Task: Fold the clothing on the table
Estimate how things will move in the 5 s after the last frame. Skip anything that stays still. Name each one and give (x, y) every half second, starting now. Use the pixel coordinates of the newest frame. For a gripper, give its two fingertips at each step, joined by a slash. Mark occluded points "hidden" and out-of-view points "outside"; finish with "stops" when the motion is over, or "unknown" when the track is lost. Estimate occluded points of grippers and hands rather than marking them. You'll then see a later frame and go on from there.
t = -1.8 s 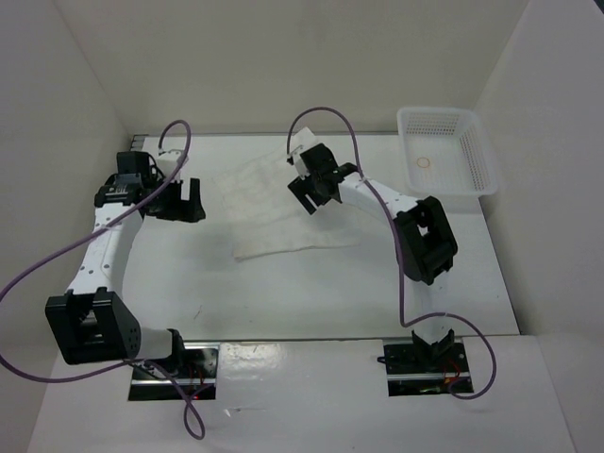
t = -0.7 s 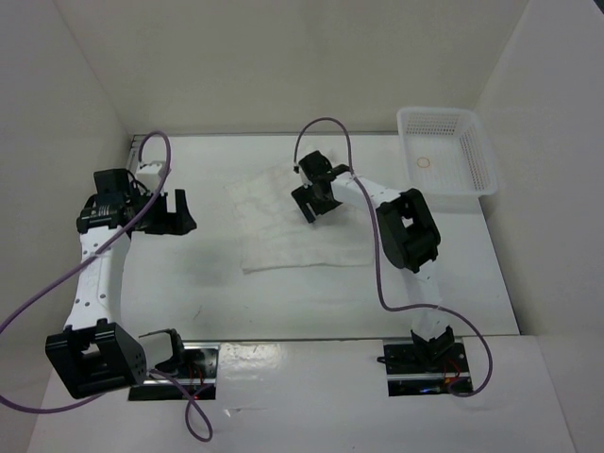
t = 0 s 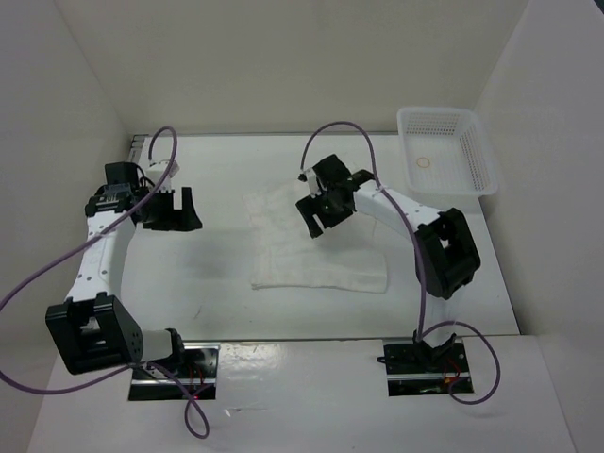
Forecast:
white skirt: (317, 236) (317, 233) (317, 231) (317, 230) (317, 230) (318, 231) (323, 235) (329, 240) (333, 242) stops
robot's left gripper: (174, 223)/(202, 225) (214, 194)/(236, 200) (238, 191)/(248, 194) (237, 192)/(248, 196) (239, 199)/(250, 203) (249, 201)/(254, 203) (249, 219)/(249, 219) (252, 225)/(253, 226) (252, 228)/(252, 228) (255, 231)/(255, 231) (255, 232)/(255, 232)
robot's right gripper: (312, 235)/(332, 223) (360, 221)/(383, 210) (401, 212)/(427, 206) (402, 214)/(428, 208) (401, 214)/(427, 209) (402, 215)/(427, 210) (389, 215)/(412, 208) (344, 183)/(364, 174) (335, 179)/(353, 171) (331, 181)/(349, 173) (335, 180)/(339, 178)

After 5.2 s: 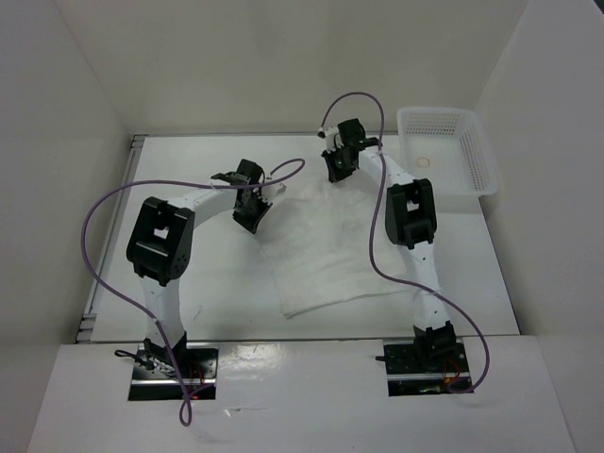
white skirt: (336, 243) (324, 234) (301, 216) (307, 232) (300, 257) (305, 268) (306, 269) (306, 269) (308, 275) (310, 291) (310, 291)
robot's left gripper: (254, 232)/(255, 232) (249, 204)/(249, 204) (248, 173)/(248, 173) (236, 200)/(236, 200) (227, 221)/(229, 224) (205, 231)/(210, 235) (153, 222)/(179, 228) (141, 223)/(172, 227) stops
robot's right gripper: (330, 181)/(330, 181) (337, 164)/(337, 164) (350, 159)/(350, 159) (353, 175)/(353, 175) (351, 241)/(351, 241) (350, 291)/(352, 264) (320, 272)/(327, 246) (307, 273)/(313, 249) (299, 303)/(300, 279) (302, 327)/(298, 306) (296, 297)/(297, 272)

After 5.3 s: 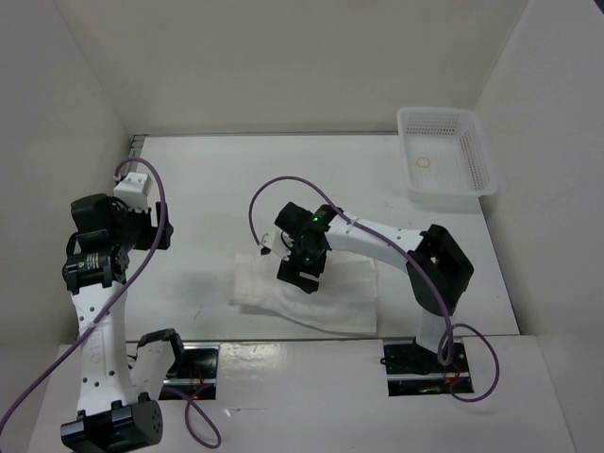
white skirt: (311, 291) (310, 290) (302, 279) (306, 245) (308, 233) stops
robot's left gripper: (141, 224)/(172, 227) (140, 224)/(172, 227) (138, 223)/(171, 226) (138, 223)/(171, 226) (161, 219)/(192, 225) (216, 227)/(235, 226) (224, 237)/(243, 234) (229, 231)/(249, 229) (237, 216)/(257, 217) (246, 227)/(249, 227) (247, 229)/(247, 229)
robot's right gripper: (308, 292)/(313, 267) (302, 291)/(312, 268) (295, 277)/(308, 255) (303, 235)/(316, 212) (299, 205)/(317, 181) (393, 208)/(421, 192) (409, 210)/(439, 199) (406, 213)/(436, 202) (405, 214)/(434, 203) (405, 214)/(434, 203) (380, 231)/(405, 218)

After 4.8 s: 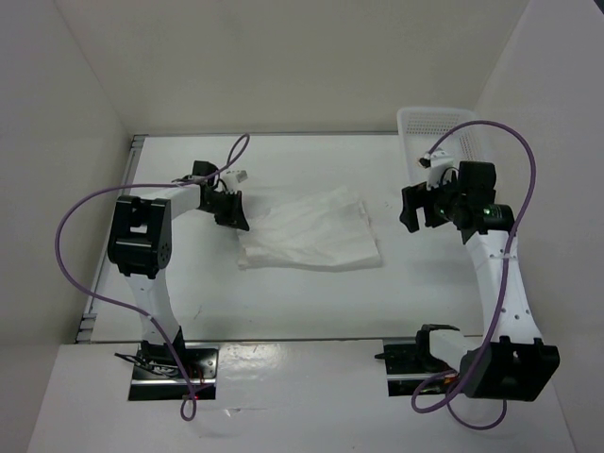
white skirt: (311, 232) (300, 229) (282, 227) (281, 225) (285, 221) (286, 220) (284, 221) (282, 222) stops
robot's left gripper: (248, 230)/(248, 230) (238, 229)/(238, 229) (227, 229)/(227, 229) (223, 231)/(223, 231) (222, 232)/(222, 232) (222, 232)/(222, 232) (221, 232)/(221, 232) (221, 234)/(221, 234) stops
robot's right gripper: (401, 217)/(429, 206) (357, 245)/(378, 228) (331, 260)/(348, 241) (329, 259)/(346, 241) (342, 234)/(362, 219) (346, 225)/(365, 213) (340, 240)/(359, 235) (334, 235)/(352, 232) (329, 230)/(345, 229) (322, 234)/(332, 232) (331, 232)/(331, 232)

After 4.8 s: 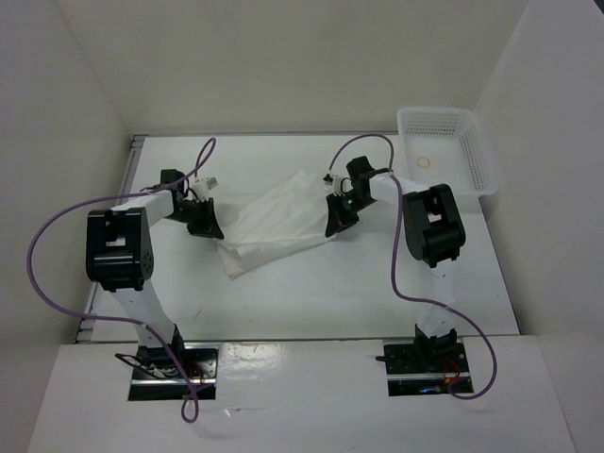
white skirt: (281, 223) (275, 219) (265, 230) (265, 235) (248, 236) (236, 248) (232, 256) stops
robot's left gripper: (223, 237)/(223, 237) (225, 237)/(225, 237) (224, 237)/(224, 237) (224, 237)/(224, 237) (225, 237)/(225, 237) (226, 237)/(226, 237) (221, 238)/(229, 237) (174, 219)/(196, 213) (201, 198)/(221, 208) (251, 248)/(263, 258) (237, 251)/(254, 260)
robot's right gripper: (327, 235)/(328, 235) (322, 211)/(322, 211) (280, 233)/(280, 233) (259, 254)/(259, 254) (236, 249)/(236, 249) (212, 280)/(211, 274) (217, 288)/(217, 256) (298, 201)/(316, 173) (380, 220)/(407, 203) (396, 221)/(426, 208) (395, 221)/(424, 208)

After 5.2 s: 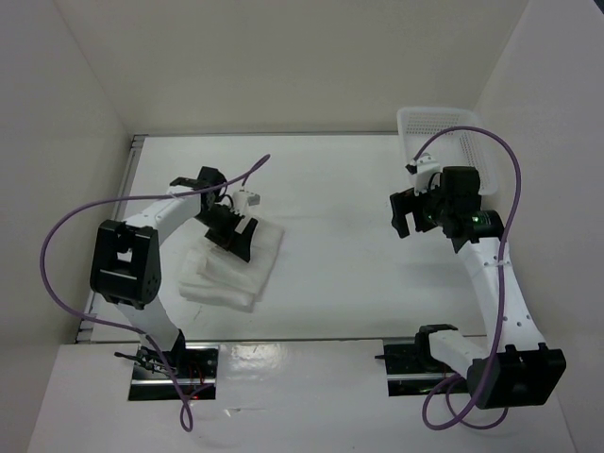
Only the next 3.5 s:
white skirt: (232, 259) (251, 260) (270, 262) (284, 263) (289, 261) stops
robot's left gripper: (230, 249)/(249, 260) (223, 250)/(244, 265) (254, 257)/(271, 277) (296, 243)/(310, 267) (232, 175)/(260, 196) (131, 223)/(169, 223) (123, 222)/(159, 217) (126, 220)/(161, 216)
robot's right gripper: (394, 222)/(423, 209) (392, 222)/(421, 209) (396, 220)/(426, 208) (401, 218)/(432, 207) (404, 219)/(435, 209) (425, 219)/(460, 218) (440, 216)/(477, 219) (443, 216)/(480, 219)

